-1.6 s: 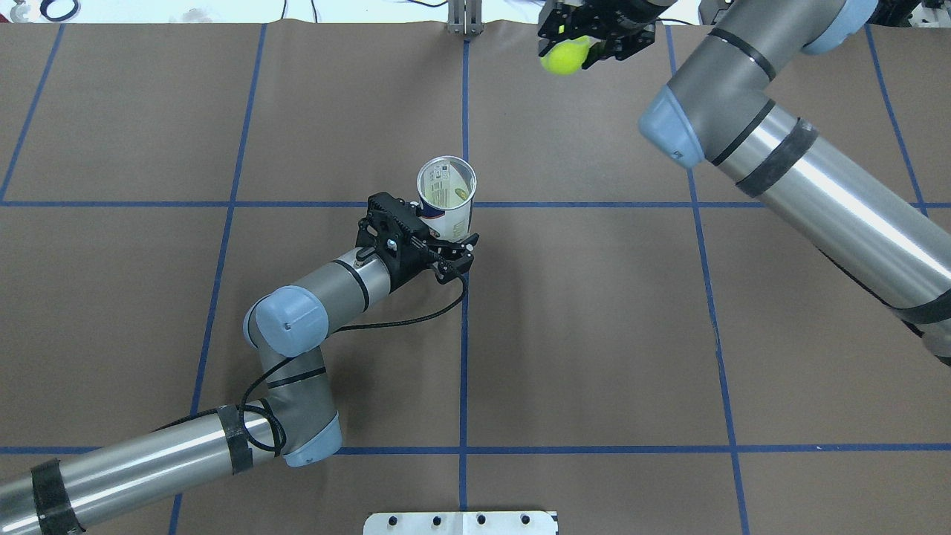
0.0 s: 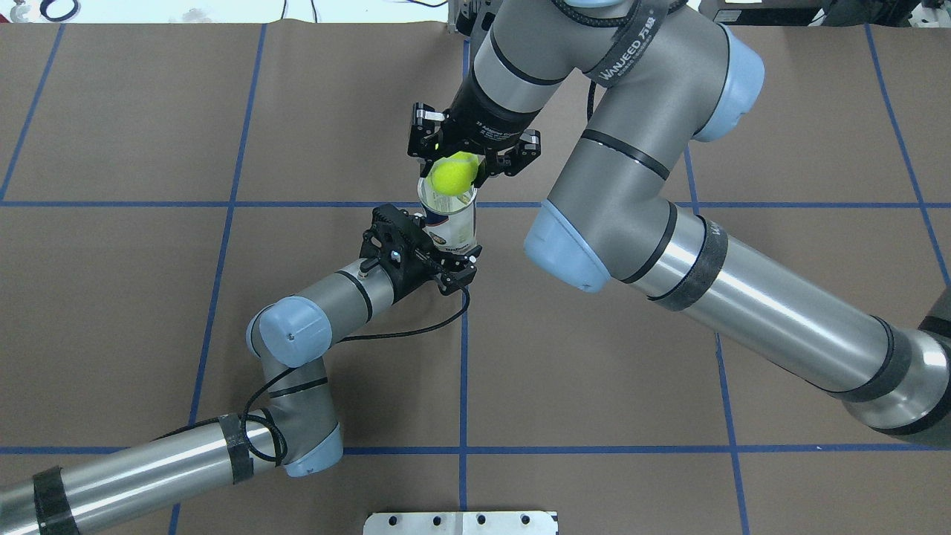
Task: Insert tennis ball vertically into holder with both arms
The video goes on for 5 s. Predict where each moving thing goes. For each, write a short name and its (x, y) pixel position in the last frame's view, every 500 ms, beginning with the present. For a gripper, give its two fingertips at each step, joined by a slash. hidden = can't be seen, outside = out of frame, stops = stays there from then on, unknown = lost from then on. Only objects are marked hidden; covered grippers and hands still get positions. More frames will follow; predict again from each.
yellow tennis ball: (455, 171) (453, 197) (452, 216) stops
robot's left gripper: (439, 216)/(479, 248) (440, 217)/(480, 250) (439, 218)/(479, 250) (441, 216)/(481, 249) (428, 218)/(467, 251) (398, 227)/(438, 261) (360, 252)/(396, 288) (287, 228)/(320, 266) (123, 155)/(162, 176) outside/(0, 135) outside
robot's right gripper: (427, 172)/(474, 181) (419, 171)/(486, 184) (417, 170)/(484, 183) (416, 166)/(484, 180) (417, 160)/(486, 175) (425, 145)/(494, 161) (494, 76)/(563, 104) (664, 41)/(725, 67) (844, 103)/(894, 101) outside outside

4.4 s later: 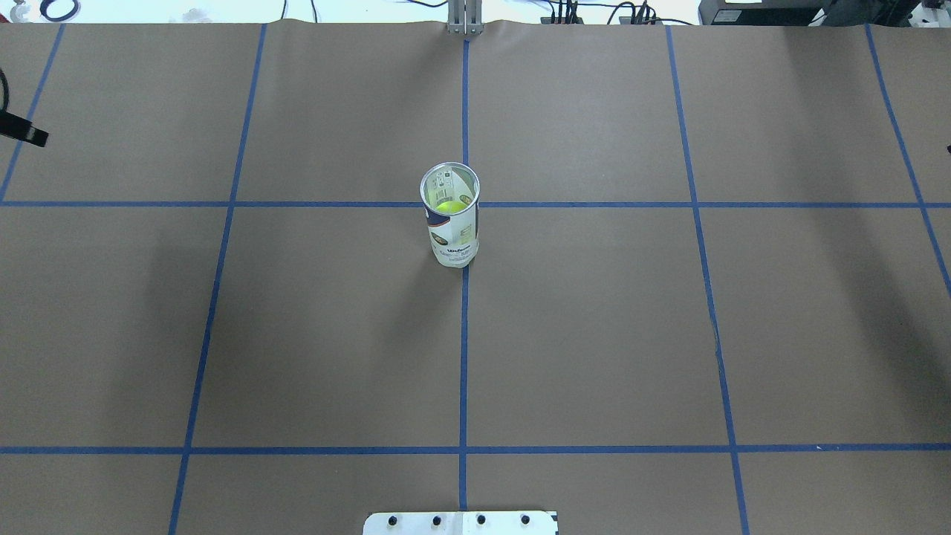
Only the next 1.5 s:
robot's left gripper: outside/(41, 143) outside outside outside

